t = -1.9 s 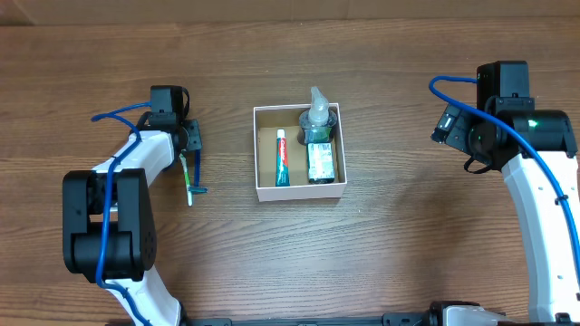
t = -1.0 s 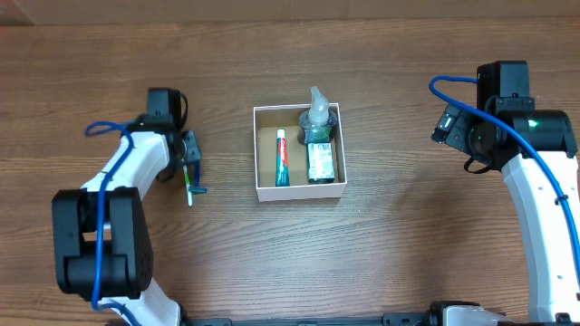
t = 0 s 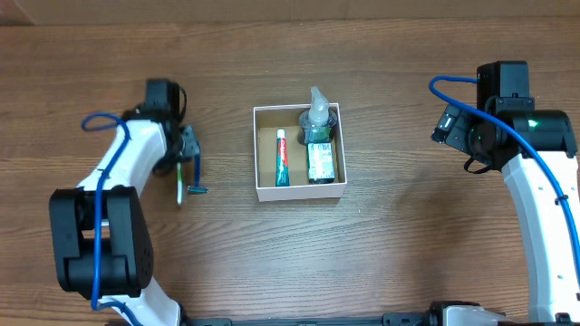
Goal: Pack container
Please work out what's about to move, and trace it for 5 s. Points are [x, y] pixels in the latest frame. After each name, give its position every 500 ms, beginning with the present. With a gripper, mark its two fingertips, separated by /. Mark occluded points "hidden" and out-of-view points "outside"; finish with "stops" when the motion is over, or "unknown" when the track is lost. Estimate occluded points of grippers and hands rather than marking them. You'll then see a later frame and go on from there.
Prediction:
green and white toothbrush: [179, 168] [225, 135] [273, 143] [293, 154] stops
robot's left gripper: [178, 155]/[181, 153] [206, 108]/[210, 107] [283, 114]/[289, 113] [278, 119]/[288, 117] [207, 168]/[226, 164] [197, 169]/[229, 161] [178, 173]/[213, 165] [183, 174]/[212, 171] [187, 171]/[215, 170] [198, 170]/[205, 169] [201, 171]/[201, 171]

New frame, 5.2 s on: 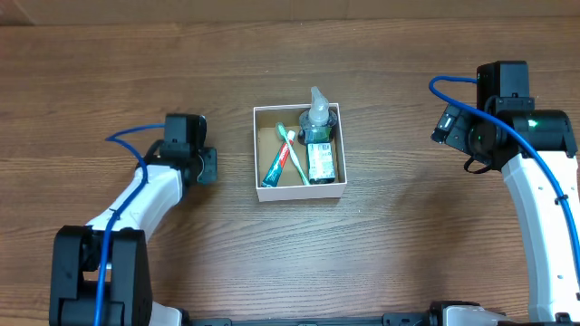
blue razor: hidden hidden [286, 124] [286, 130] [279, 151] stops
robot's left gripper: [200, 161]/[200, 161] [219, 112]/[219, 111] [285, 121]/[285, 121] [278, 127]/[300, 123] [220, 112]/[260, 96] [169, 123]/[205, 98] stops
robot's right gripper: [448, 127]/[495, 149] [447, 127]/[495, 149] [448, 127]/[495, 149] [448, 127]/[495, 149] [447, 127]/[495, 149] [447, 127]/[495, 149] [447, 127]/[495, 149] [451, 125]/[499, 148] [505, 161]/[561, 186] [577, 212]/outside [490, 165]/[505, 171]

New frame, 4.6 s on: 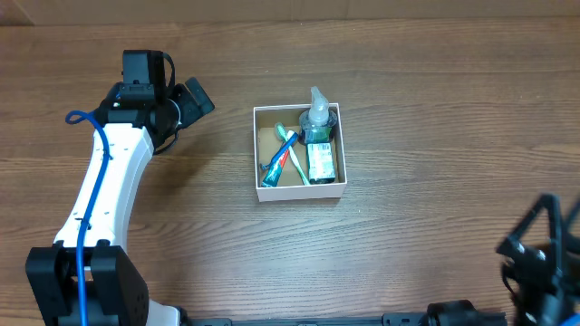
robot's left gripper: [170, 123]/[206, 98] [170, 123]/[206, 98] [170, 123]/[206, 98] [170, 123]/[206, 98] [170, 123]/[206, 98] [170, 123]/[206, 98] [170, 123]/[206, 98] [170, 123]/[206, 98] [153, 103]/[194, 76] [48, 198]/[104, 204] [53, 307]/[106, 320]
robot's right gripper: [553, 191]/outside [485, 165]/[498, 171] [462, 168]/[478, 177] [421, 176]/[463, 176] [409, 184]/[456, 180] stops

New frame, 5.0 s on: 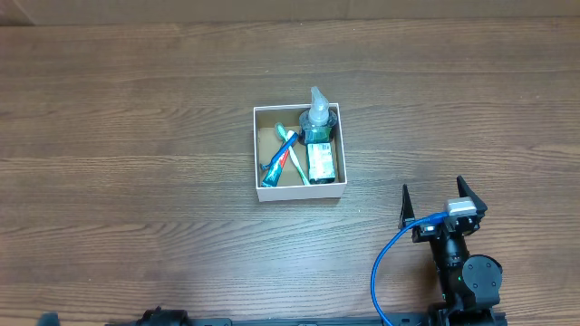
robot's left gripper: [50, 306]/[103, 321] [92, 288]/[140, 286] [111, 204]/[164, 199] [139, 177]/[195, 183] [149, 180]/[203, 187] [140, 182]/[195, 185] [132, 186]/[185, 182] [133, 187]/[185, 183] [141, 193]/[191, 189] stops

